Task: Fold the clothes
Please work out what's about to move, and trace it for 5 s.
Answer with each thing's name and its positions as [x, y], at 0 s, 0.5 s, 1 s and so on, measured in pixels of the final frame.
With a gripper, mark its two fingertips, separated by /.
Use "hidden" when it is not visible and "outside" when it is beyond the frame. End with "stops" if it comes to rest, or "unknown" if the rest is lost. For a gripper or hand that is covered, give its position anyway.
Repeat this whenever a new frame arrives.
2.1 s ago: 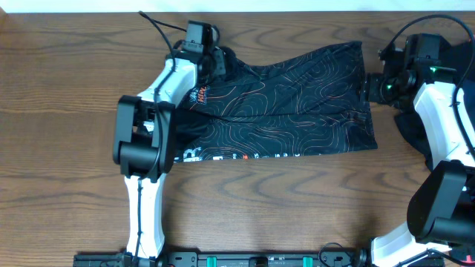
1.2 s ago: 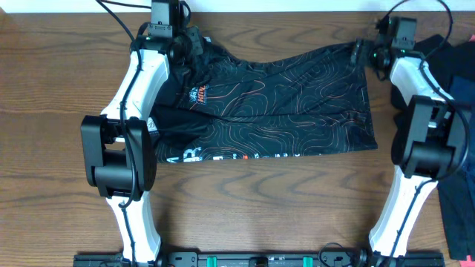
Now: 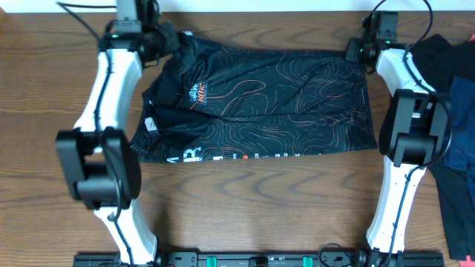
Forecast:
black printed jersey: [255, 105] [251, 115] [248, 128] stops
robot's left gripper: [173, 37]/[174, 37] [165, 59]/[165, 59] [152, 98]/[153, 97] [151, 106]/[152, 106] [153, 122]/[154, 122] [155, 136]/[155, 135] [163, 114]/[164, 113] [219, 106]/[224, 104] [175, 85]/[191, 78] [168, 94]/[177, 89] [170, 103]/[170, 103]
robot's right gripper: [354, 53]/[354, 53] [374, 68]/[374, 68] [381, 94]/[381, 94] [382, 105]/[382, 105] [376, 113]/[382, 114] [367, 114]/[372, 114] [342, 124]/[346, 124] [340, 133]/[344, 133] stops

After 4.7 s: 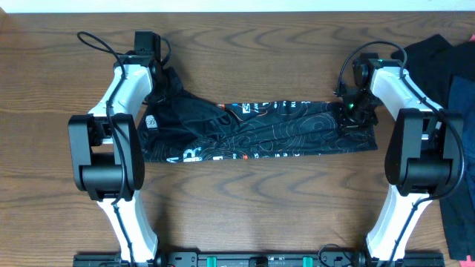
robot's left gripper: [171, 92]/[174, 90] [160, 99]/[160, 99] [150, 124]/[151, 124] [136, 123]/[147, 117] [193, 99]/[196, 98] [211, 117]/[220, 115] [169, 88]/[187, 83] [158, 95]/[176, 88] [153, 98]/[171, 91] [142, 102]/[160, 94] [141, 102]/[159, 95]
robot's right gripper: [340, 133]/[344, 133] [340, 134]/[345, 134] [339, 134]/[345, 134] [339, 136]/[345, 135] [339, 136]/[346, 136] [338, 137]/[348, 137] [364, 121]/[385, 123] [357, 134]/[377, 135] [369, 133]/[369, 133] [361, 114]/[361, 114] [298, 115]/[299, 115]

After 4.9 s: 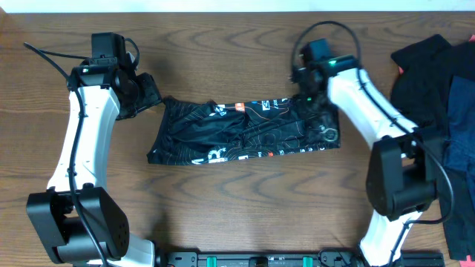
black printed jersey: [242, 131] [241, 131] [240, 131] [240, 131] [240, 131] [239, 131] [240, 131] [242, 131] [236, 129] [207, 122] [209, 123]
robot's left gripper: [141, 102]/[159, 95] [141, 102]/[159, 95] [141, 103]/[159, 95] [141, 103]/[159, 95] [141, 103]/[159, 95] [141, 103]/[159, 95] [139, 105]/[163, 96] [162, 128]/[185, 123] [178, 130]/[179, 130] [126, 102]/[127, 102] [197, 95]/[198, 95]
robot's right gripper: [304, 114]/[305, 114] [289, 120]/[293, 119] [284, 127]/[297, 120] [274, 134]/[291, 125] [291, 137]/[291, 137] [280, 144]/[281, 144] [280, 131]/[296, 123] [300, 108]/[323, 103] [301, 108]/[325, 103] [331, 107]/[355, 105] [336, 108]/[361, 107]

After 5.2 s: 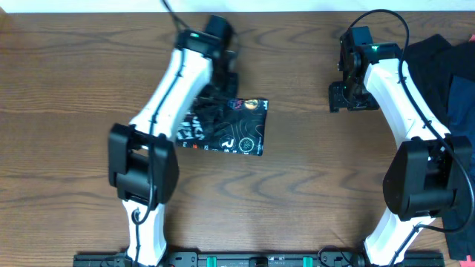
black printed jersey: [221, 125] [230, 128] [232, 126] [230, 126] [229, 126] [239, 130] [245, 131] stops
robot's left gripper: [226, 98]/[227, 98] [237, 108]/[238, 109] [248, 119]/[266, 124] [178, 77]/[198, 75] [166, 94]/[184, 91] stops
robot's right gripper: [336, 108]/[361, 107] [336, 109]/[361, 108] [335, 109]/[360, 108] [293, 112]/[311, 105] [241, 146]/[255, 131] [263, 143]/[263, 143] [280, 139]/[291, 133] [265, 123]/[280, 117] [254, 132]/[259, 129] [261, 137]/[267, 134] [280, 144]/[280, 144]

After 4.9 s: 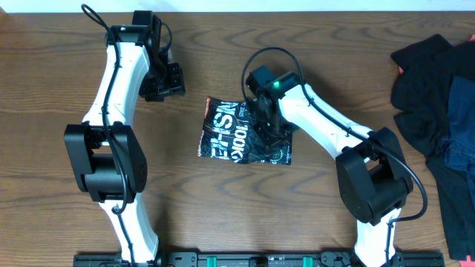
black printed jersey: [246, 131] [246, 131] [246, 131] [248, 132] [249, 132] [155, 98] [101, 87] [96, 90] stops
robot's left gripper: [166, 96]/[184, 92] [167, 95]/[187, 91] [195, 95]/[218, 94] [203, 111]/[224, 110] [224, 111]/[224, 111] [125, 82]/[125, 82] [73, 117]/[77, 106] [61, 101]/[79, 73] [129, 87]/[163, 77] [130, 99]/[164, 91] [122, 112]/[160, 108]
robot's right gripper: [273, 143]/[273, 143] [298, 139]/[299, 138] [305, 131]/[308, 131] [308, 131]/[310, 131] [311, 131]/[313, 131] [324, 127]/[326, 128] [342, 122]/[344, 122] [338, 96]/[343, 97] [326, 84]/[359, 88] [345, 89]/[382, 93] [358, 116]/[398, 122]

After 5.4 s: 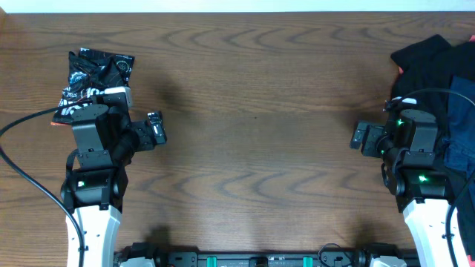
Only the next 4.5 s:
robot's left gripper: [123, 115]/[161, 111] [123, 115]/[161, 112] [123, 115]/[161, 112] [123, 115]/[161, 112] [123, 116]/[161, 112] [123, 116]/[161, 112] [124, 116]/[162, 112] [120, 125]/[162, 124] [130, 149]/[170, 150] [129, 145]/[169, 146]
robot's right gripper: [357, 122]/[397, 129] [355, 140]/[394, 146] [365, 131]/[408, 135] [363, 141]/[407, 144] [359, 147]/[402, 149] stops

